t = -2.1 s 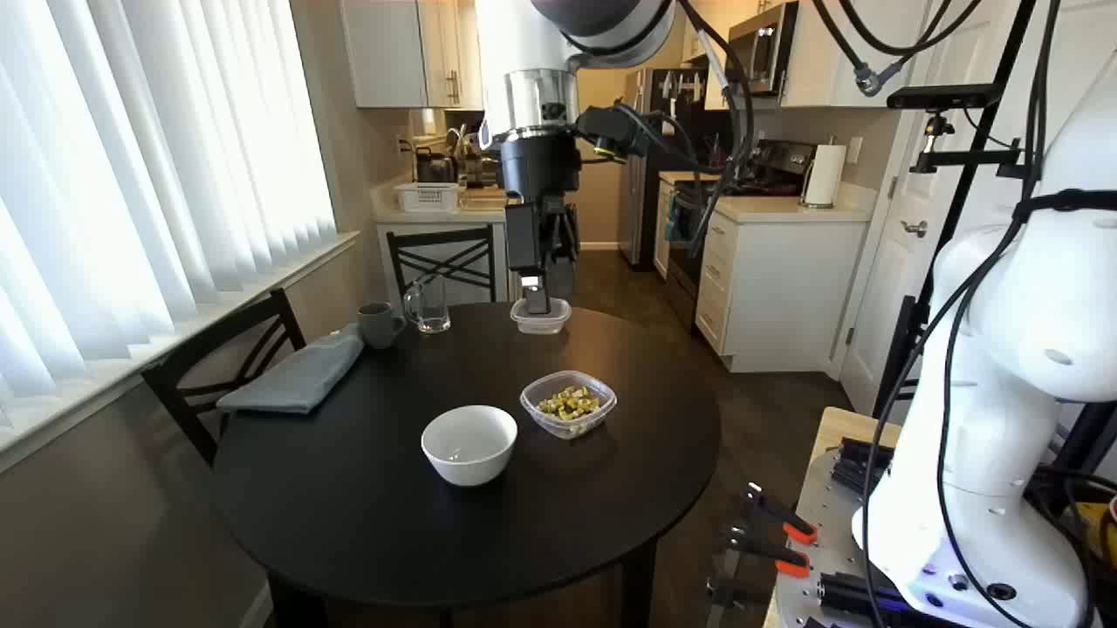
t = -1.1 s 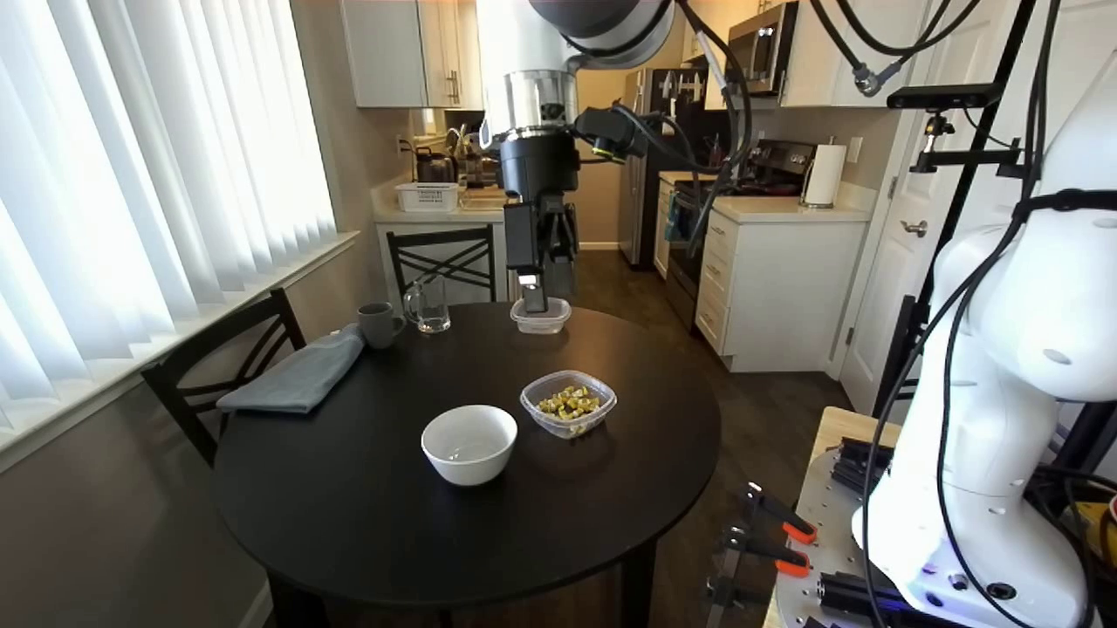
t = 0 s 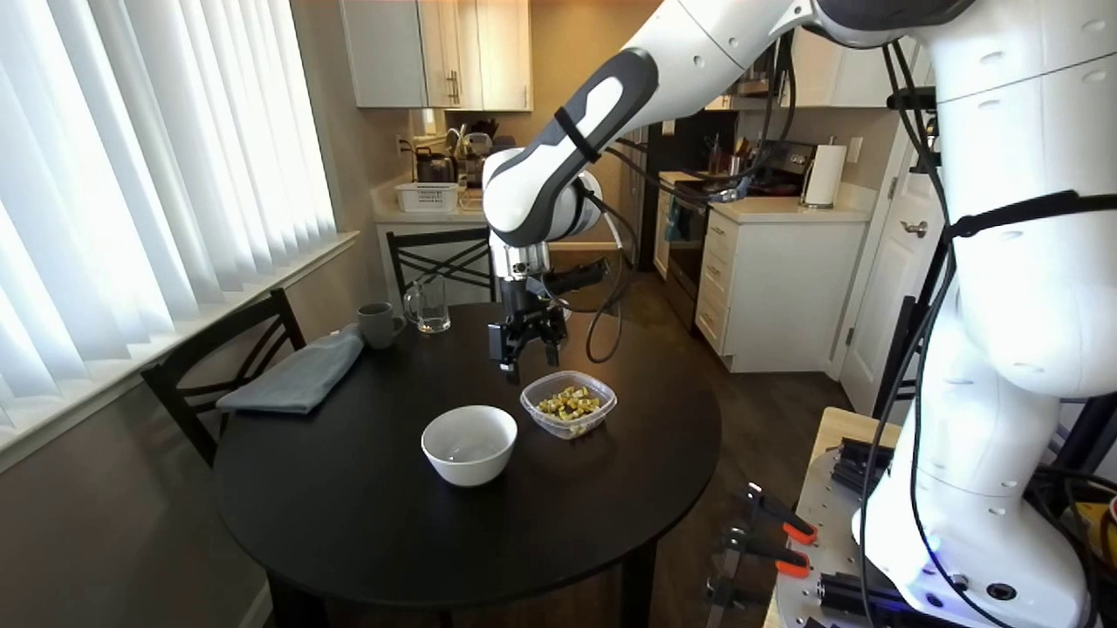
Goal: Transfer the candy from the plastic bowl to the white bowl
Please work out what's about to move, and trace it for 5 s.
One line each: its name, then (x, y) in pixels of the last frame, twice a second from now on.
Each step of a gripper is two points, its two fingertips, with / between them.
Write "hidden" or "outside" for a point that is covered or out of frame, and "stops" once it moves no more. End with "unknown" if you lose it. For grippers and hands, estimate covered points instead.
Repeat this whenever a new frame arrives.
black robot gripper: (513, 382)/(553, 365) (511, 381)/(551, 363) (512, 379)/(554, 364) (518, 398)/(560, 384) (515, 405)/(555, 391) (517, 405)/(557, 391) (515, 410)/(553, 396) (520, 414)/(548, 402) (531, 410)/(541, 403) (541, 402)/(548, 398) (545, 395)/(550, 391)

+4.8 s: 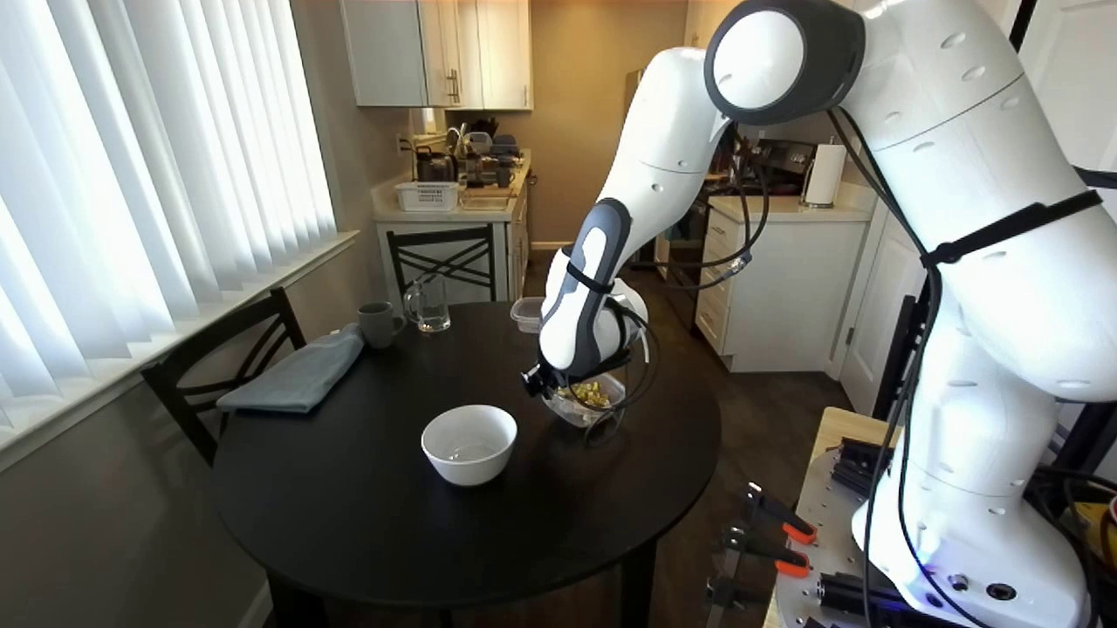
clear plastic bowl: (583, 394) (584, 382) (580, 370) (543, 360) (506, 350) (473, 355) (449, 396) (434, 408) (449, 390) (464, 371) (469, 366)
gold-wrapped candy: (583, 398) (583, 386) (578, 374) (540, 369) (502, 363) (467, 372) (444, 418) (429, 435) (444, 421) (459, 406) (466, 408)
black robot gripper: (546, 398)/(552, 394) (544, 390)/(549, 387) (537, 381)/(542, 378) (505, 363)/(510, 360) (473, 345)/(478, 342) (445, 346)/(450, 342) (426, 383)/(431, 379) (414, 391)/(419, 388) (434, 368)/(439, 367) (453, 344)/(459, 345) (461, 335)/(466, 337)

